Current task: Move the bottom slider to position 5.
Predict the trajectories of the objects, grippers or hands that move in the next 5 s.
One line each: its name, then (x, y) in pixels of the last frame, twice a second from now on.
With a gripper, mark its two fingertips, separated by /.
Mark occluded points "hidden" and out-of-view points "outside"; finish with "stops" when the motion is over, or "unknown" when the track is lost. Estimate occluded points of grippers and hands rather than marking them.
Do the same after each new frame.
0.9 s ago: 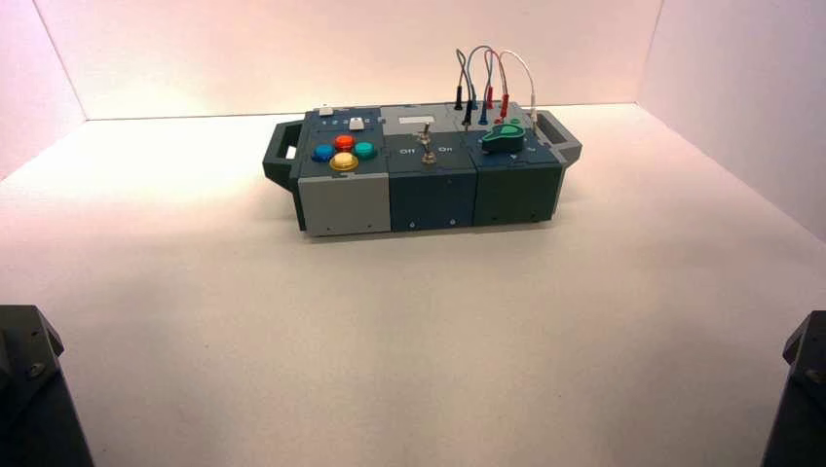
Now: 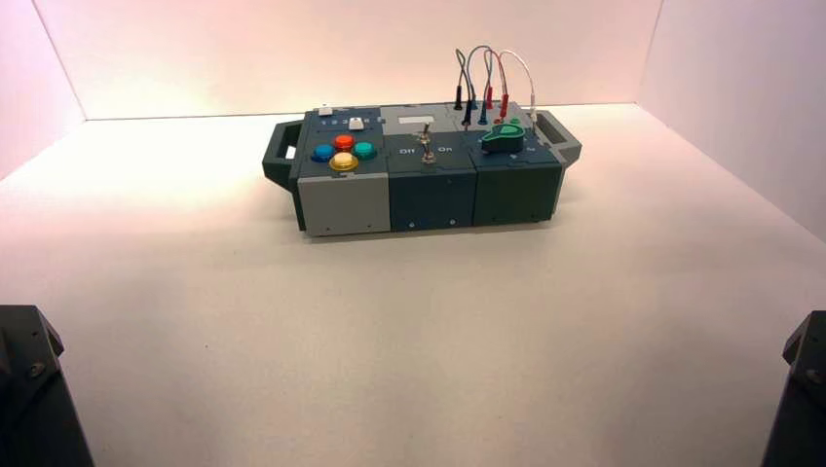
robot's left gripper: outside outside outside outside (259, 27)/(259, 27) (285, 75)/(285, 75) (311, 83)/(311, 83) (326, 94)/(326, 94) (342, 107)/(343, 107) (344, 115)/(344, 115) (351, 115)/(351, 115)
robot's right gripper: outside outside outside outside (617, 15)/(617, 15) (614, 20)/(614, 20) (612, 29)/(612, 29) stops

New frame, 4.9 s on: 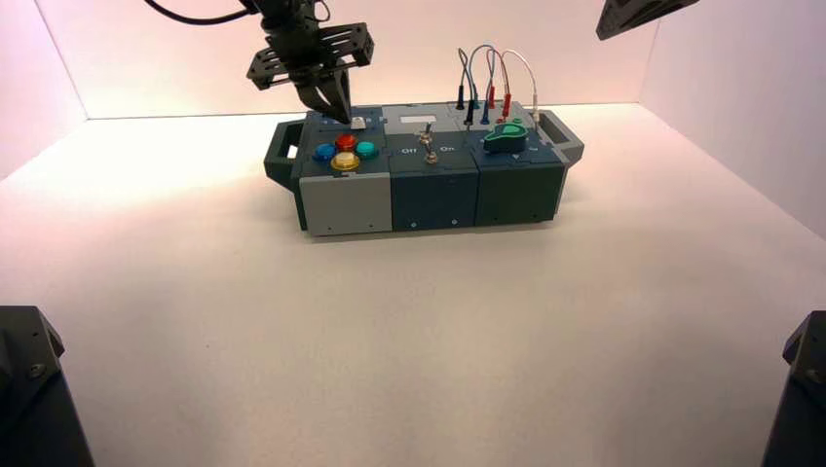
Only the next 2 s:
robot's left gripper: (349, 113)/(349, 113) (360, 116)/(360, 116) (360, 110)/(360, 110) (347, 80)/(347, 80) (336, 42)/(336, 42)

